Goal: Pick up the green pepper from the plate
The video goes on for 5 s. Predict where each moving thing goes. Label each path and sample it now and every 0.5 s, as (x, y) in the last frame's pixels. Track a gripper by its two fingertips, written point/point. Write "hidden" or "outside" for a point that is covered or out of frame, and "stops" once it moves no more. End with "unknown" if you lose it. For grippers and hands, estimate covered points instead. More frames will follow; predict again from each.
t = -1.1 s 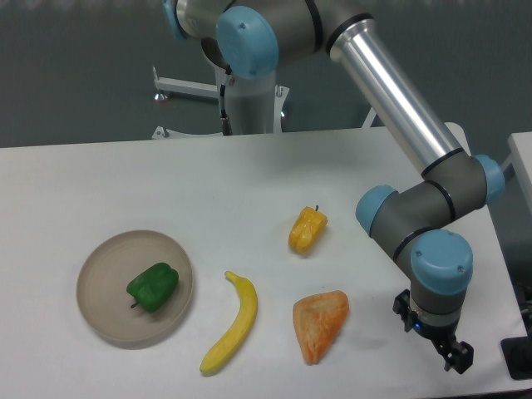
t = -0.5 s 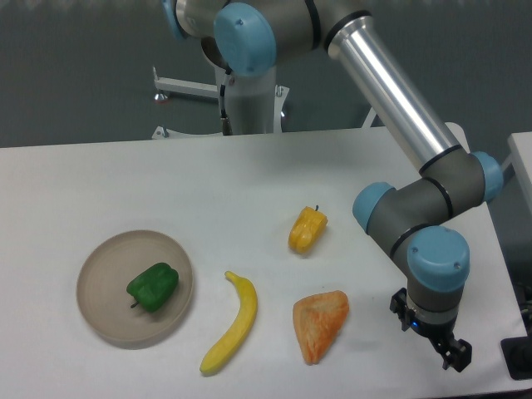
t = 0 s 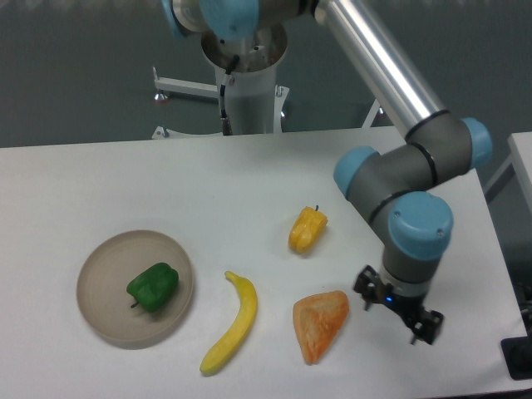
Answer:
gripper: (422, 337)/(379, 307) (327, 297)/(280, 273) (296, 286)/(250, 262) (261, 289)/(216, 267) (210, 288)/(165, 268) (184, 292)/(145, 267) (178, 288)/(141, 263) (171, 290)/(135, 264) (168, 289)/(135, 264) (160, 286)/(143, 273) (158, 285)/(145, 275)

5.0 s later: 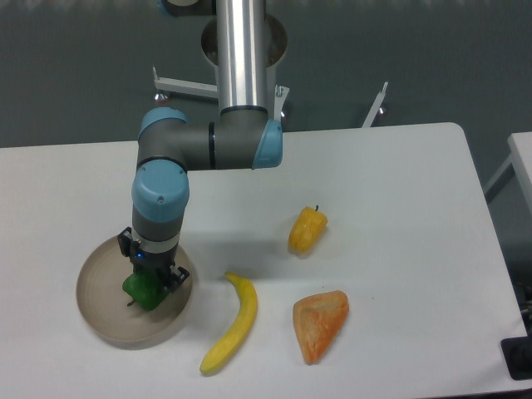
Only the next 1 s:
green pepper: (147, 285) (181, 283) (258, 285)
gripper: (158, 285)/(145, 275) (190, 281)/(178, 269) (266, 284)/(252, 273)

